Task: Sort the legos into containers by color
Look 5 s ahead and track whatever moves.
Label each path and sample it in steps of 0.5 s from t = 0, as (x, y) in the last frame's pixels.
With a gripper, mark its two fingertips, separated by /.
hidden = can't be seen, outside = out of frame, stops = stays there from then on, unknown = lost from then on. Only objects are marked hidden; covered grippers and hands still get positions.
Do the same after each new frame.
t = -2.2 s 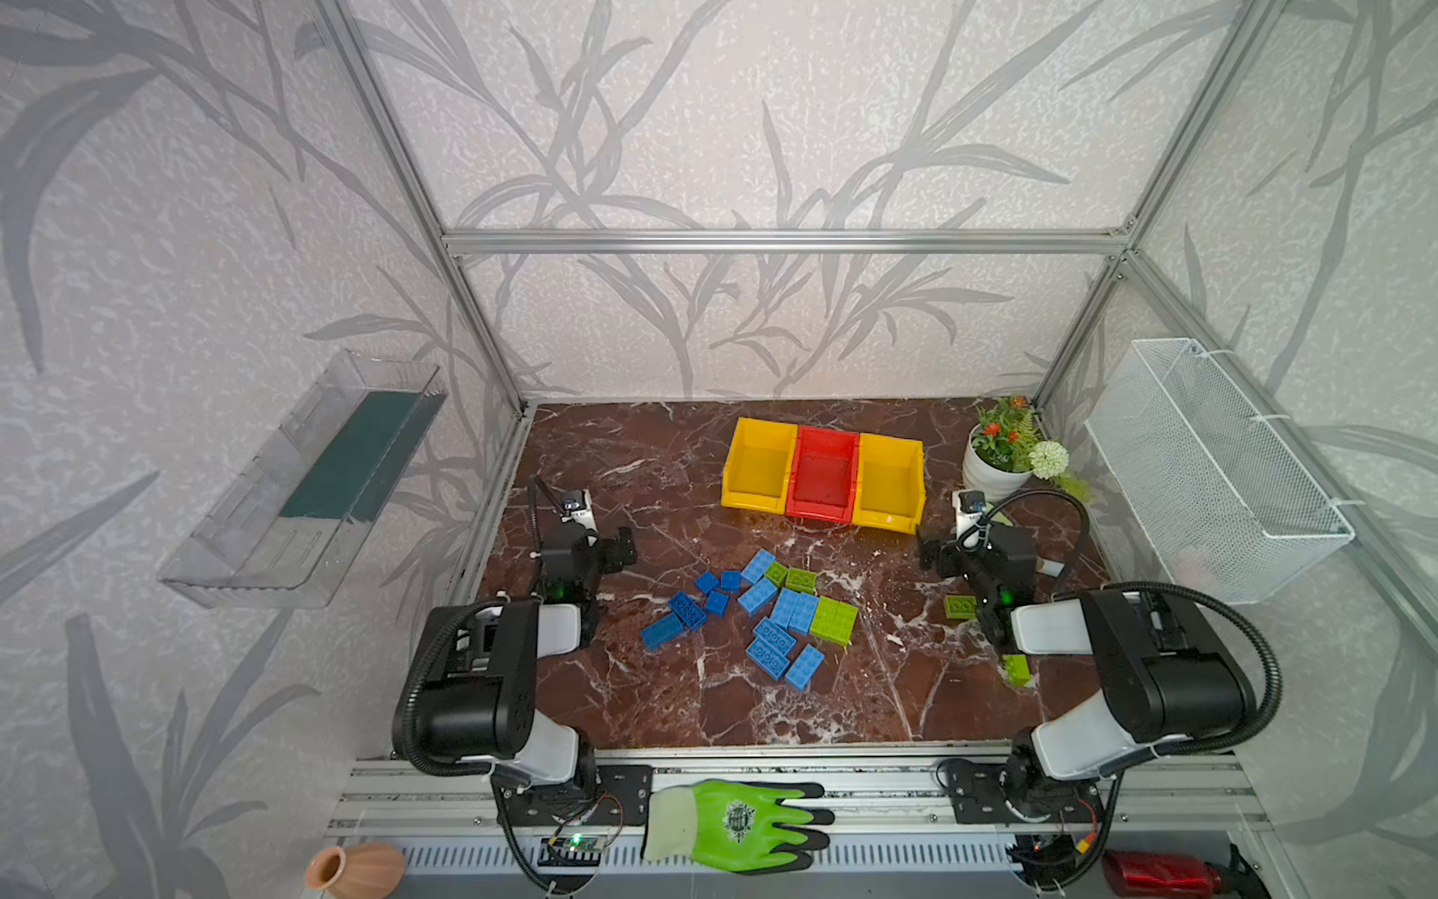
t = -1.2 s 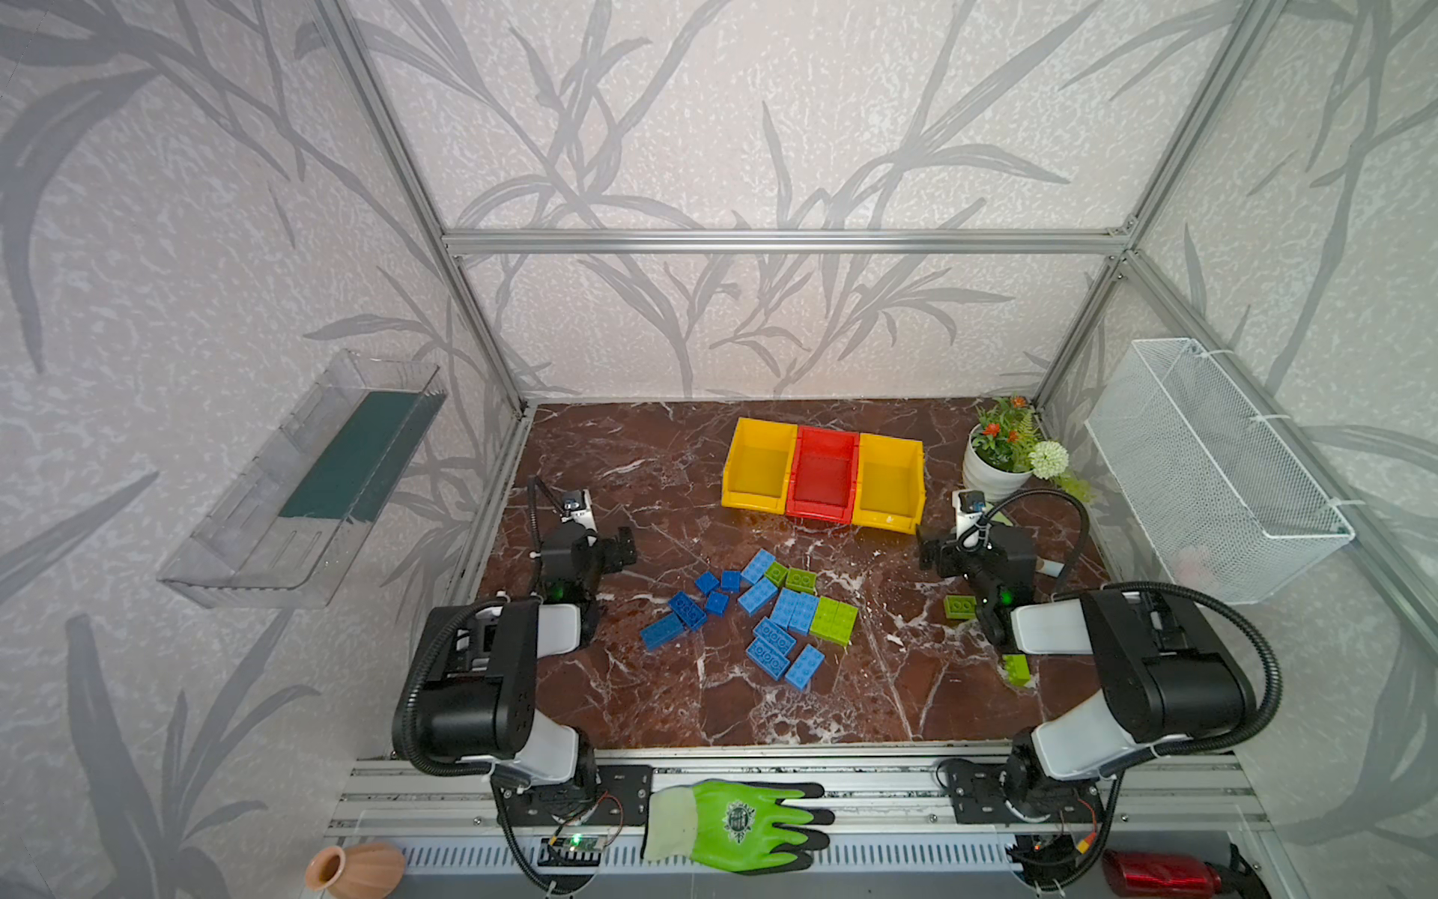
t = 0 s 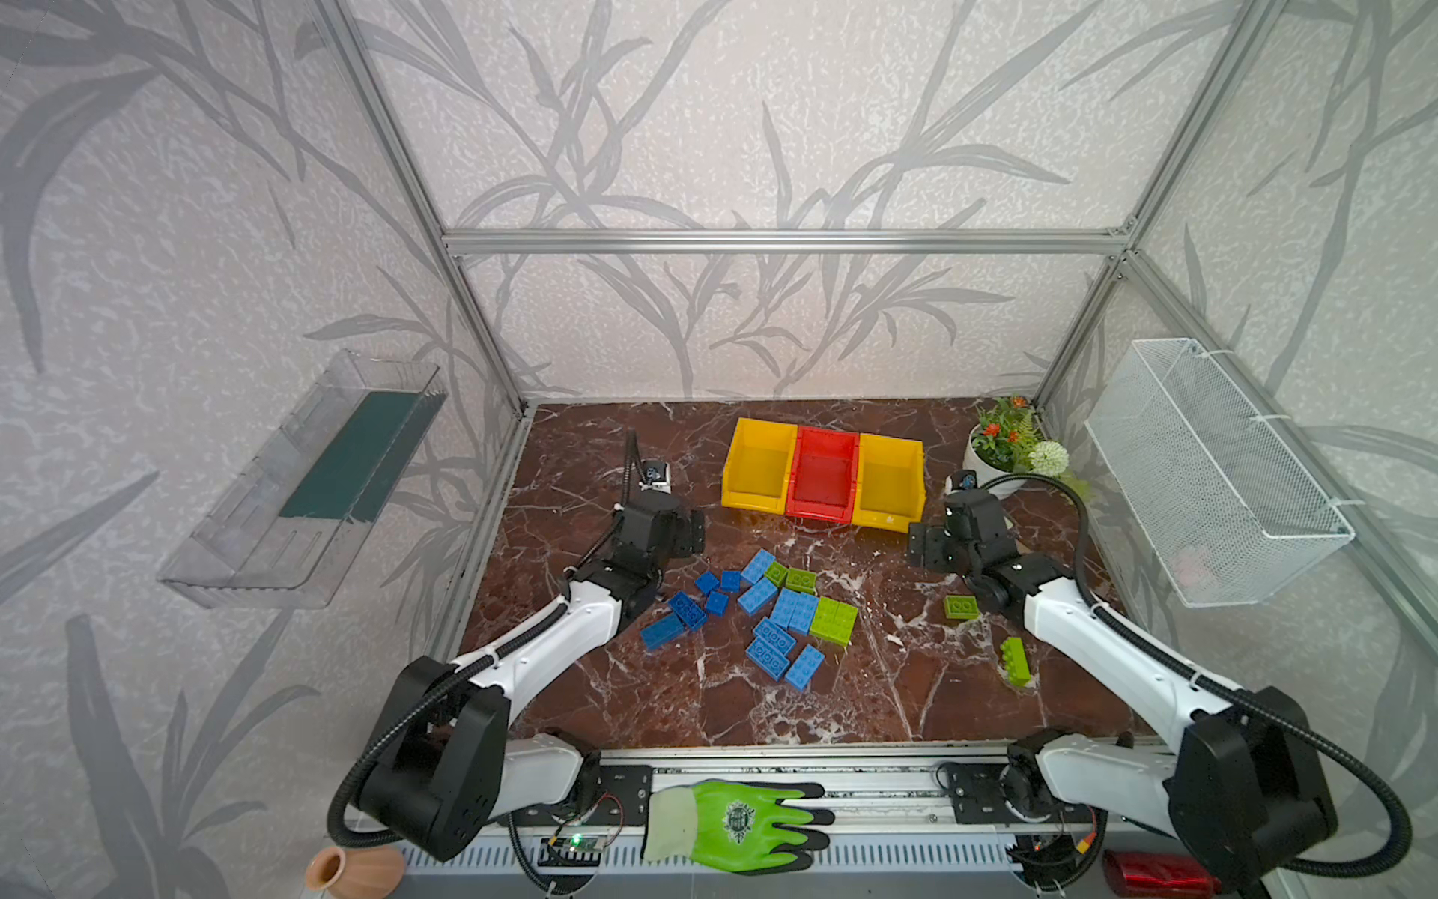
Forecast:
green lego brick: (959, 607) (959, 607) (959, 607) (943, 601) (927, 595) (911, 588) (894, 582) (890, 582) (890, 583) (890, 586) hidden
left gripper: (699, 515)/(701, 548) (757, 569)/(753, 605) (789, 589)/(780, 623) (789, 589)/(780, 623) (789, 589)/(780, 623) (782, 594)/(772, 628) (773, 600)/(762, 634) stops
right gripper: (912, 528)/(912, 562) (919, 569)/(921, 602) (935, 575)/(937, 605) (923, 570)/(925, 599) (912, 565)/(912, 594) (898, 559)/(897, 587) (883, 553)/(881, 580) (881, 560)/(881, 587) (881, 561)/(892, 587) (874, 568)/(890, 590) (870, 537)/(879, 561)

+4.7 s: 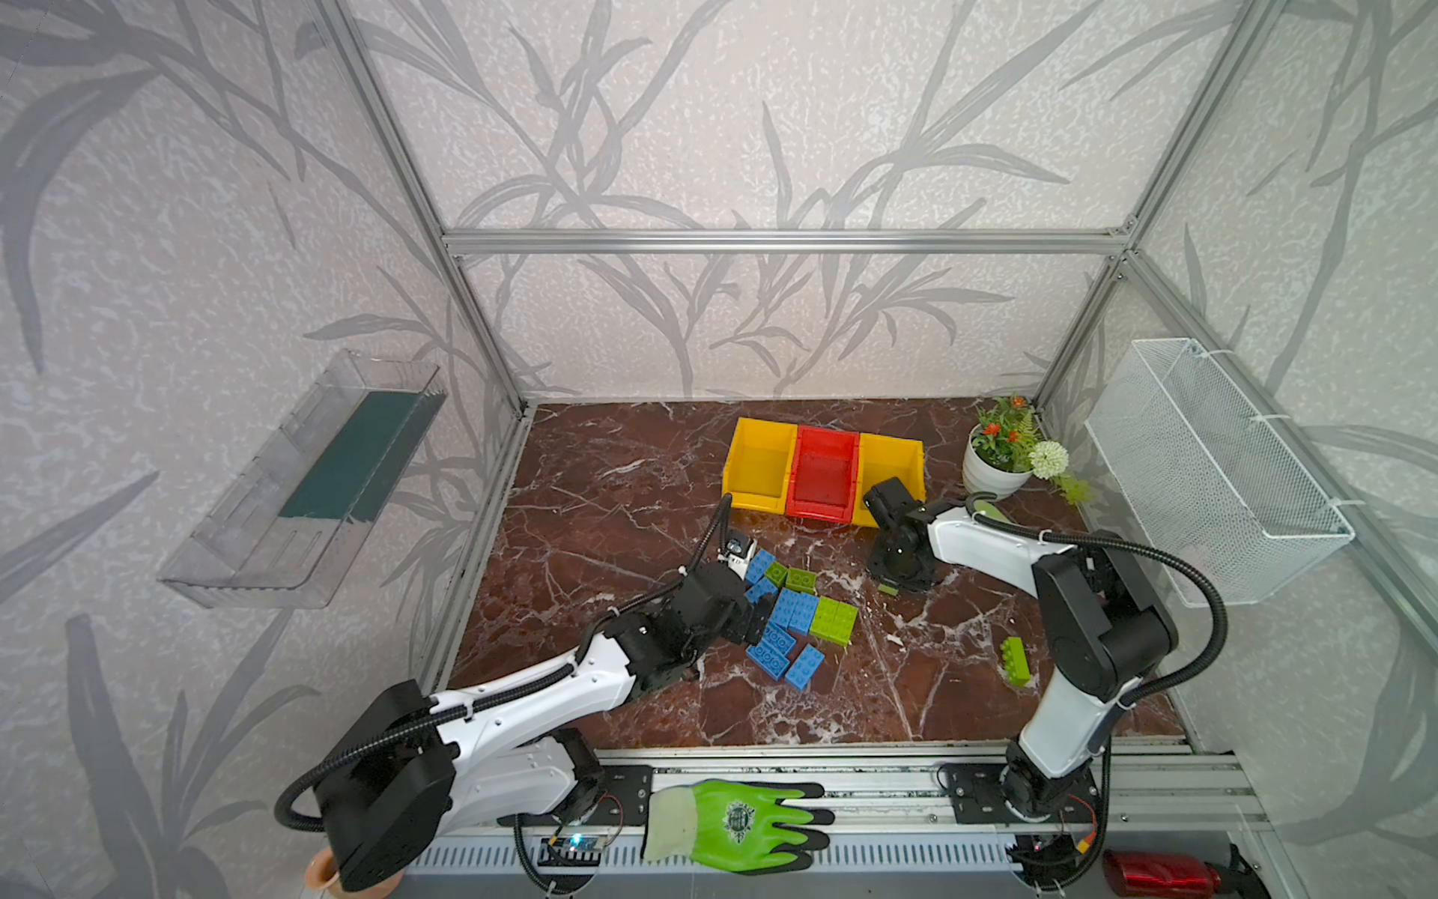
green lego brick: (890, 584) hidden hidden hidden hidden (876, 483) stops
left gripper: (766, 605)/(755, 641) (775, 600)/(764, 634) (786, 582)/(775, 618) (782, 581)/(772, 617) (778, 580)/(769, 616) (753, 595)/(744, 632) (729, 609)/(723, 647) stops
right gripper: (874, 566)/(890, 589) (867, 517)/(872, 542) (865, 463)/(870, 490) (863, 464)/(866, 493) (861, 465)/(863, 496) (822, 516)/(825, 548) (794, 552)/(801, 583) stops

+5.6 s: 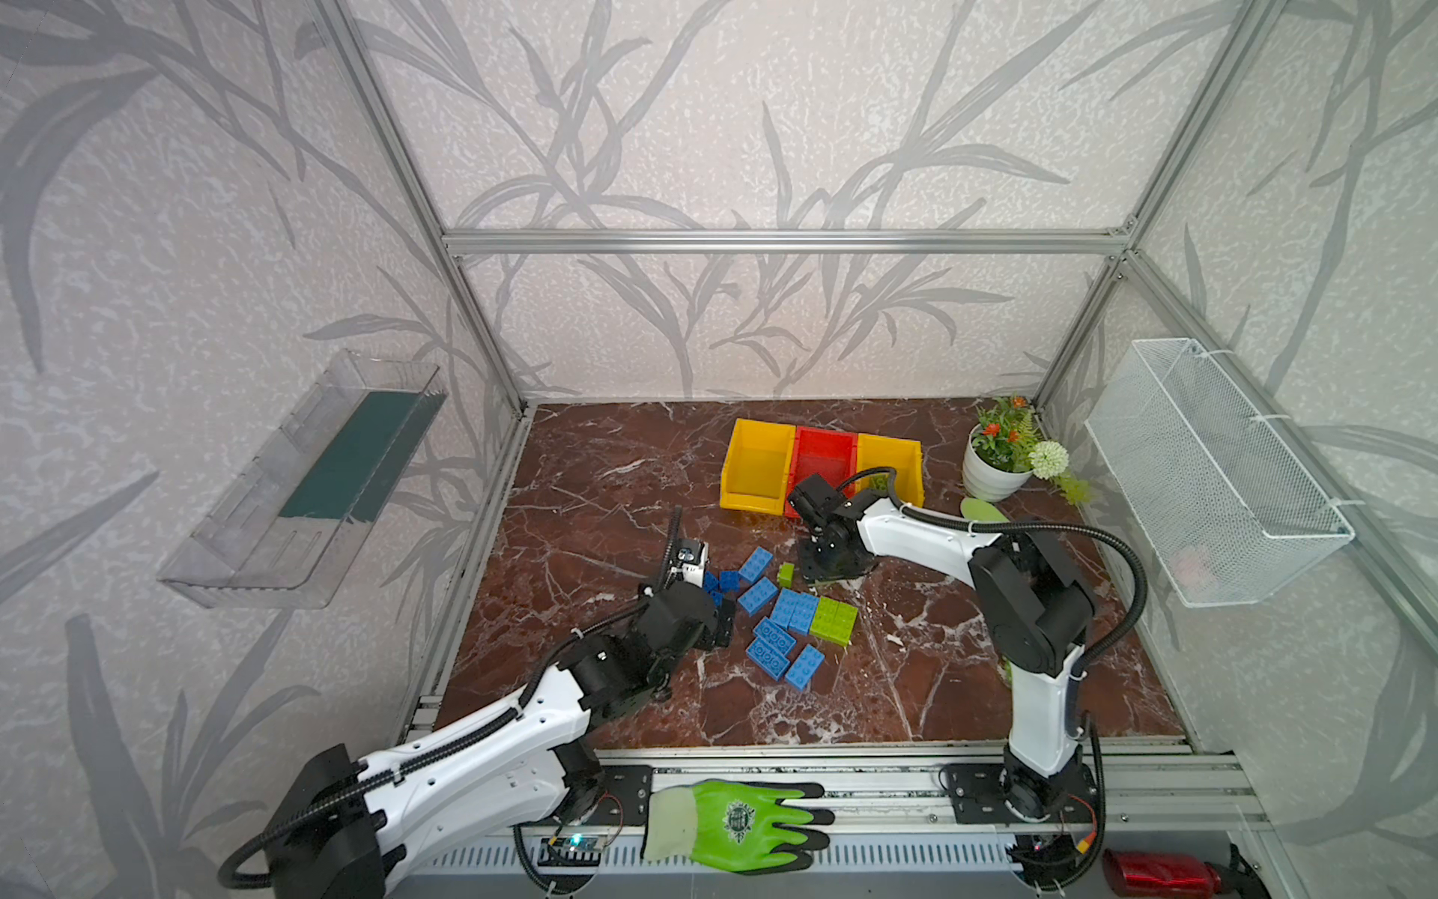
green lego brick: (811, 573) (811, 573) hidden hidden hidden hidden (881, 481) (881, 481) (881, 481) hidden hidden
left gripper: (730, 607)/(726, 645) (742, 595)/(735, 633) (771, 566)/(763, 602) (784, 544)/(777, 581) (770, 539)/(766, 578) (746, 562)/(743, 600) (722, 584)/(719, 623) (713, 592)/(711, 631) (719, 588)/(716, 626) (754, 563)/(749, 601) (772, 552)/(766, 590)
right gripper: (800, 555)/(807, 580) (812, 539)/(818, 564) (848, 490)/(852, 515) (868, 460)/(870, 487) (858, 465)/(859, 497) (826, 500)/(828, 529) (793, 535)/(797, 562) (781, 548)/(785, 574) (789, 542)/(794, 567) (847, 494)/(851, 519) (872, 470)/(876, 497)

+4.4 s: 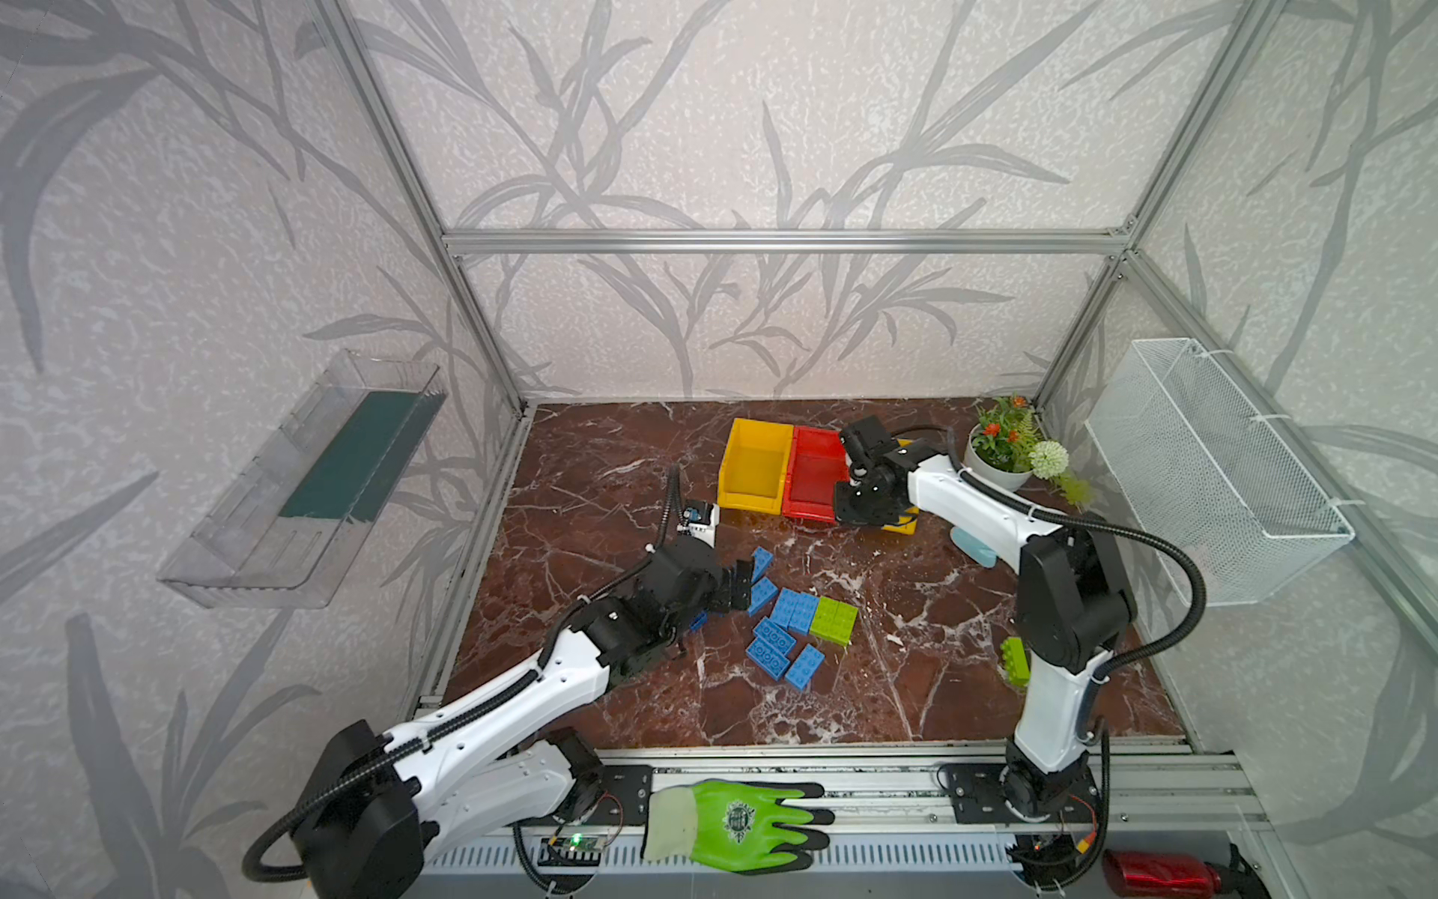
long green lego brick: (843, 623) (843, 623) (843, 623) (843, 623) (843, 623) hidden hidden (865, 600) (867, 594) (869, 586) (873, 557)
left gripper: (748, 566)/(744, 605) (772, 552)/(765, 591) (774, 550)/(769, 589) (763, 569)/(756, 610) (736, 603)/(730, 643) (725, 611)/(720, 651) (722, 611)/(717, 652) (725, 610)/(720, 650) (726, 609)/(721, 650) (726, 608)/(721, 649) (739, 600)/(732, 641)
right gripper: (838, 501)/(843, 526) (872, 471)/(876, 497) (873, 464)/(875, 494) (861, 516)/(864, 549) (844, 600)/(849, 635) (834, 617)/(841, 651) (839, 603)/(846, 633) (850, 589)/(857, 616) (850, 571)/(857, 598) (851, 562)/(858, 588) (857, 534)/(863, 559)

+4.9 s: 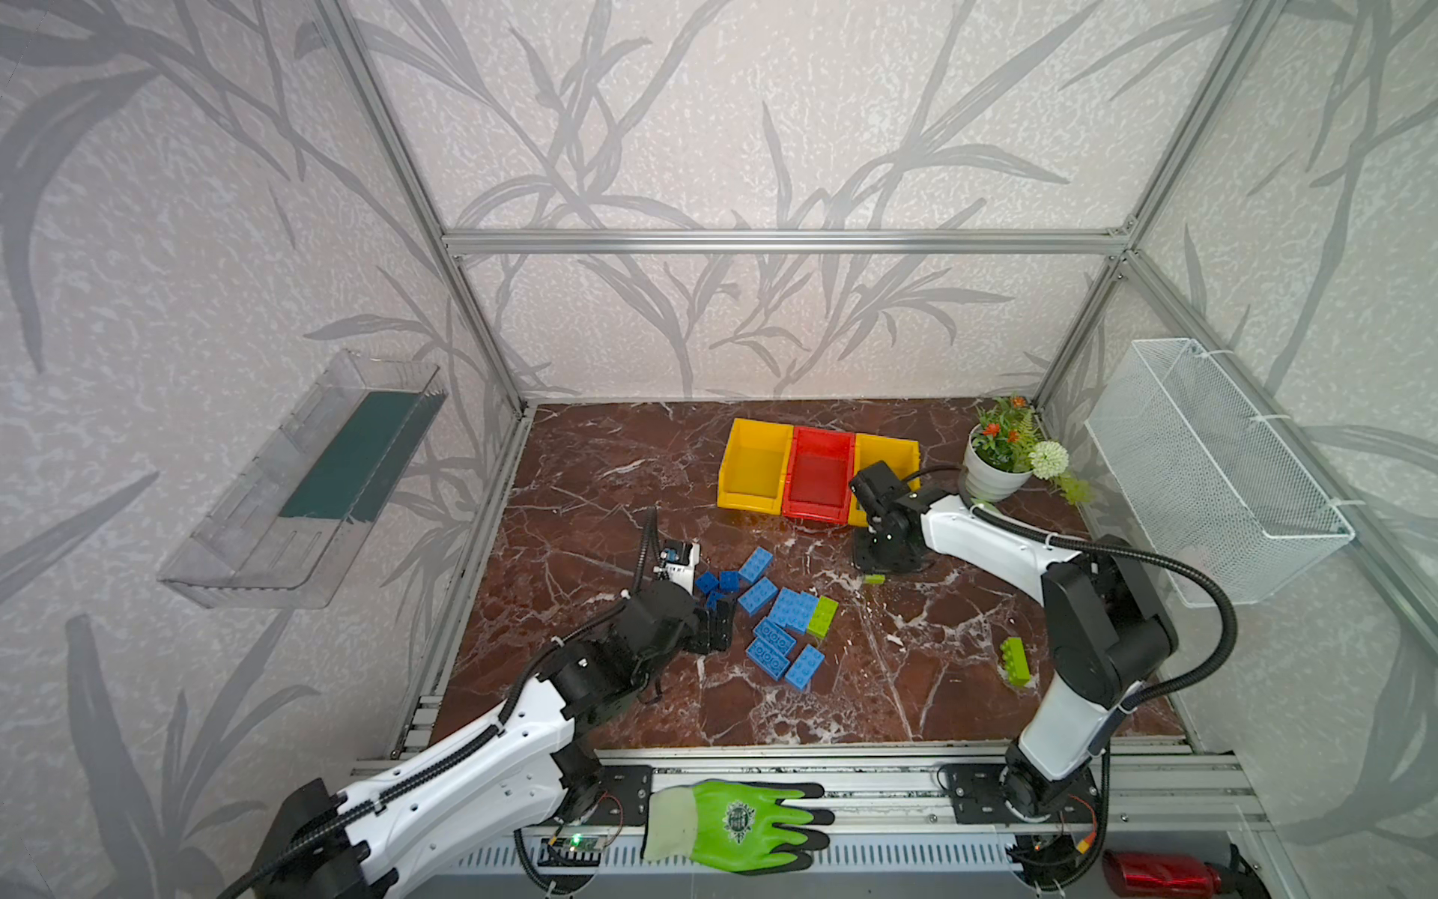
long green lego brick: (874, 571) (870, 520) (867, 479) hidden (867, 472) (867, 472) (867, 472) (867, 472) (867, 472) hidden (867, 472)
long green lego brick: (822, 618) (822, 618) (822, 618) (822, 618) (822, 618) (822, 619) (818, 622) (819, 621) (825, 615) (852, 588) (871, 517)
left gripper: (733, 607)/(726, 647) (755, 583)/(748, 624) (771, 565)/(764, 606) (758, 577)/(751, 618) (731, 603)/(724, 644) (725, 607)/(718, 648) (720, 609)/(715, 649) (718, 608)/(713, 648) (720, 604)/(715, 645) (734, 592)/(729, 632) (758, 570)/(754, 611)
right gripper: (856, 548)/(863, 573) (859, 495)/(864, 519) (861, 455)/(865, 482) (857, 490)/(860, 524) (831, 576)/(838, 612) (826, 599)/(832, 635) (808, 607)/(815, 640) (803, 603)/(811, 633) (807, 592)/(817, 619) (834, 564)/(843, 591) (858, 491)/(863, 518)

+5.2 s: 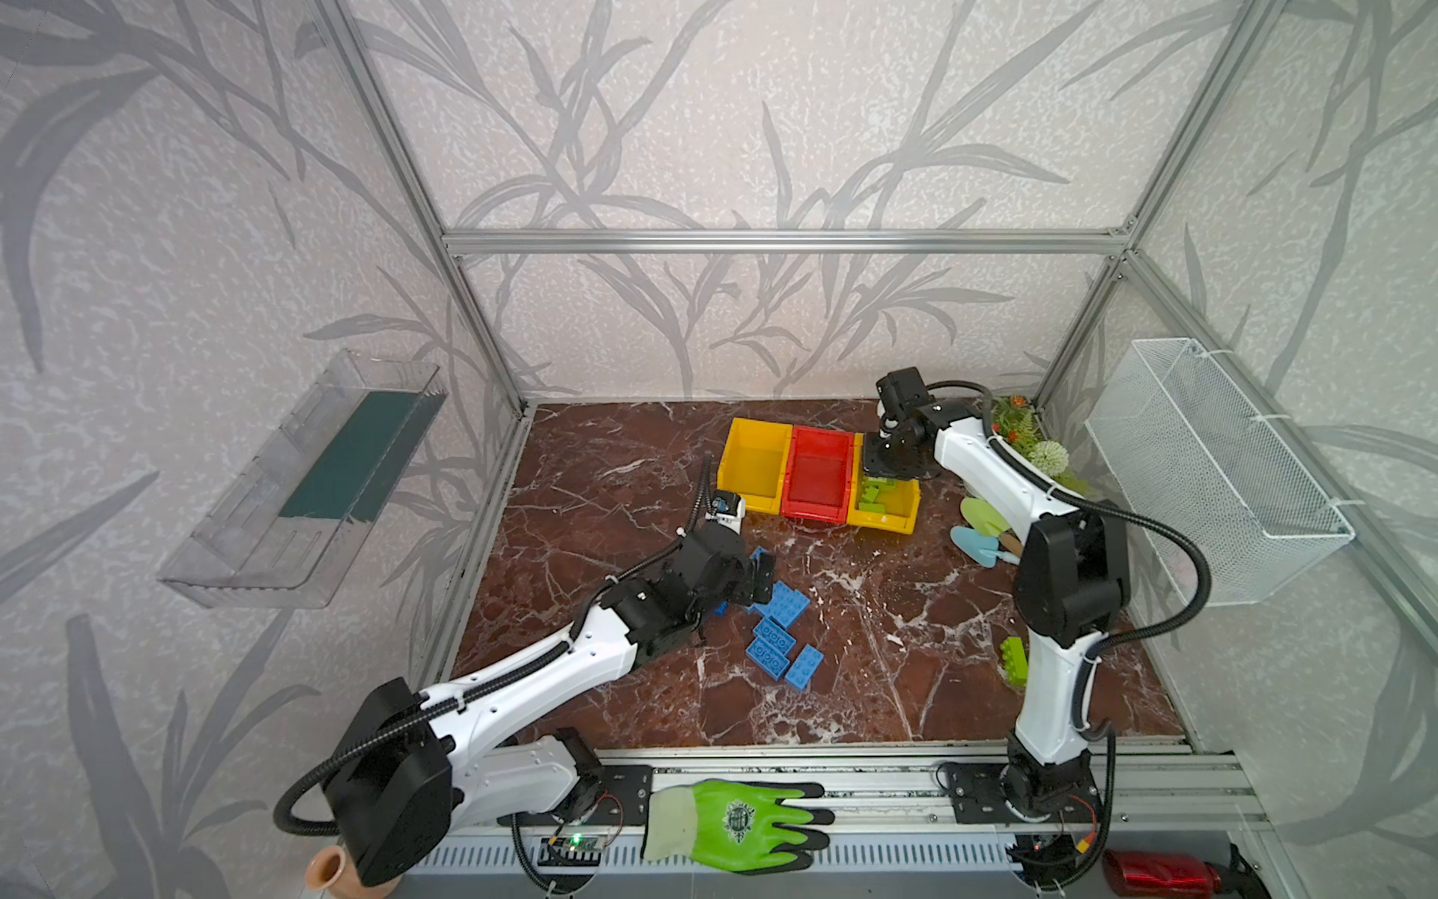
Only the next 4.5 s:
left gripper: (771, 560)/(766, 600) (775, 555)/(771, 596) (764, 537)/(759, 578) (730, 494)/(732, 534) (749, 508)/(746, 545) (767, 532)/(759, 566) (771, 543)/(760, 573) stops
right gripper: (867, 449)/(870, 476) (860, 436)/(863, 470) (856, 474)/(858, 510) (852, 532)/(860, 566) (861, 554)/(871, 586) stops

